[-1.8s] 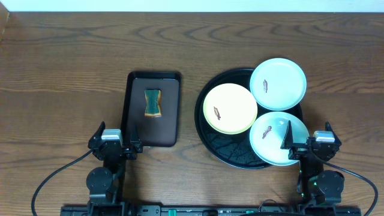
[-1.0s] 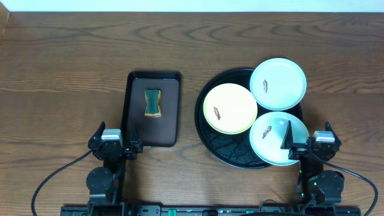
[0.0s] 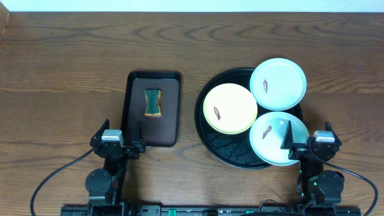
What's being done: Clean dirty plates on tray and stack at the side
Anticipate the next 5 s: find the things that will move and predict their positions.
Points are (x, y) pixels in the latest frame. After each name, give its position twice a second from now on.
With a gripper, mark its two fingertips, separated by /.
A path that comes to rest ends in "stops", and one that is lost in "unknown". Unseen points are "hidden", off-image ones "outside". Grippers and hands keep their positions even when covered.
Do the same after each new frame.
robot's left gripper: (109, 121)/(137, 121) (123, 107)/(150, 111) (132, 84)/(158, 84) (127, 100)/(147, 94) (131, 105)/(149, 101) (130, 104)/(145, 101) (131, 104)/(145, 101) (132, 104)/(145, 101) (134, 103)/(148, 100) (141, 107)/(152, 104) (143, 103)/(159, 101)
robot's right gripper: (290, 121)/(325, 123) (285, 125)/(318, 126) (290, 95)/(326, 99) (273, 81)/(288, 84) (256, 101)/(262, 102) (254, 111)/(259, 111) (253, 109)/(258, 109) (257, 109)/(257, 109) (256, 109)/(256, 109) (253, 109)/(253, 109) (253, 109)/(253, 109)

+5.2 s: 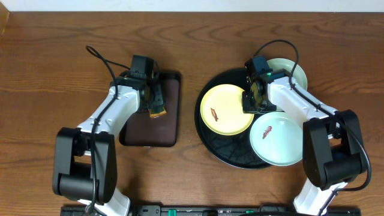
green and yellow sponge: (156, 104) (157, 104) (157, 104) hidden hidden hidden hidden hidden (143, 84) (149, 85) (157, 83)
robot's left gripper: (144, 102)/(160, 99) (148, 103)/(161, 101) (153, 101)/(154, 101) (136, 78)/(137, 78) (130, 68)/(131, 68) (135, 73)/(136, 73) (141, 82)/(142, 82) (138, 88)/(139, 88) (140, 83)/(141, 82) (147, 87)/(148, 87) (154, 81)/(155, 81)

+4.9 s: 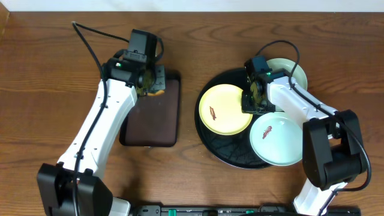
green and yellow sponge: (155, 83) (166, 84) (208, 97) (210, 101) (212, 104) (215, 110) (218, 116) (219, 112) (202, 101) (164, 100) (149, 99)
yellow plate: (226, 109) (226, 109) (226, 109) (226, 109) (226, 109) (227, 111) (228, 113) (228, 112) (227, 109) (227, 108) (231, 103)
robot's left gripper: (151, 79)/(152, 79) (163, 80)/(165, 80) (204, 94)/(205, 95) (207, 98)/(208, 99) (208, 103)/(209, 103) (210, 107)/(211, 107) (218, 117)/(219, 117) (227, 119)/(228, 119) (186, 79)/(187, 79) (148, 93)/(149, 92) (147, 96)/(148, 96)
robot's right gripper: (252, 110)/(252, 110) (252, 110)/(252, 110) (252, 110)/(252, 110) (252, 110)/(252, 110) (252, 110)/(252, 110) (252, 110)/(252, 110) (253, 110)/(253, 110) (253, 110)/(253, 110) (250, 110)/(254, 110) (251, 109)/(253, 110) (253, 102)/(253, 102)

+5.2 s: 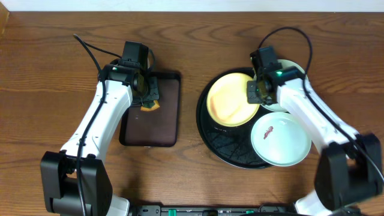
yellow plate: (233, 100) (244, 84) (242, 83) (233, 90) (280, 82) (334, 77) (347, 99) (349, 104) stops
robot's right gripper: (260, 94)/(260, 94) (271, 76)/(271, 76) (250, 77)/(250, 77) (242, 83)/(242, 83) (301, 67)/(301, 67) outside (368, 112)/(375, 121) (315, 66)/(325, 67) (305, 70)/(309, 70) (305, 75)/(308, 75) (305, 78)/(306, 78)

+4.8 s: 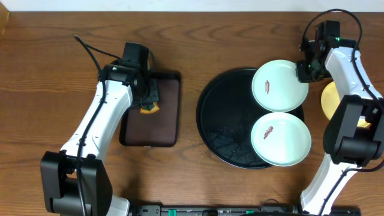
green and yellow sponge: (149, 101) (149, 101) (149, 101) (149, 100) (151, 103) (188, 94) (215, 92) (221, 94) (221, 95) (220, 97) (222, 99)
mint green plate: (280, 86) (273, 85) (253, 91) (238, 99) (237, 100) stops
robot's left gripper: (146, 98)/(147, 98) (146, 98)/(147, 98) (146, 98)/(147, 98) (146, 97)/(147, 97) (149, 100)/(150, 100) (188, 76)/(189, 76) (213, 85)/(214, 86) (222, 90)/(222, 91) (219, 90)/(220, 90) (219, 93)/(220, 93) (219, 93)/(220, 93)
robot's right gripper: (304, 78)/(307, 78) (302, 83)/(302, 83) (279, 89)/(279, 89) (261, 96)/(266, 95) (259, 102)/(264, 102) (260, 102)/(261, 102) stops

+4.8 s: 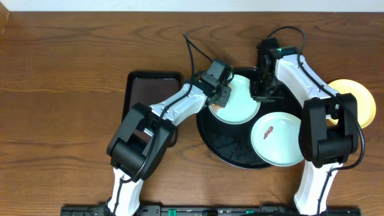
green and yellow sponge: (220, 98) (225, 101) (229, 105) (218, 105) (184, 101) (151, 96) (144, 97) stops
mint green plate: (234, 99) (234, 99) (234, 100) (234, 100) (233, 100) (233, 99) (251, 83) hidden (238, 72) (272, 73) (316, 74)
robot's left gripper: (219, 93)/(220, 93) (218, 94)/(219, 94) (224, 99)/(225, 100) (234, 94)/(235, 94) (167, 82)/(169, 82) (141, 93)/(142, 93) (142, 94)/(143, 94) stops
robot's right gripper: (258, 101)/(261, 101) (260, 101)/(260, 101) (259, 101)/(259, 101) (259, 101)/(259, 101) (258, 101)/(260, 101) (258, 99)/(258, 99) (279, 76)/(279, 76) (275, 57)/(275, 57) (251, 67)/(251, 67) (259, 71)/(259, 71) (351, 82)/(351, 82)

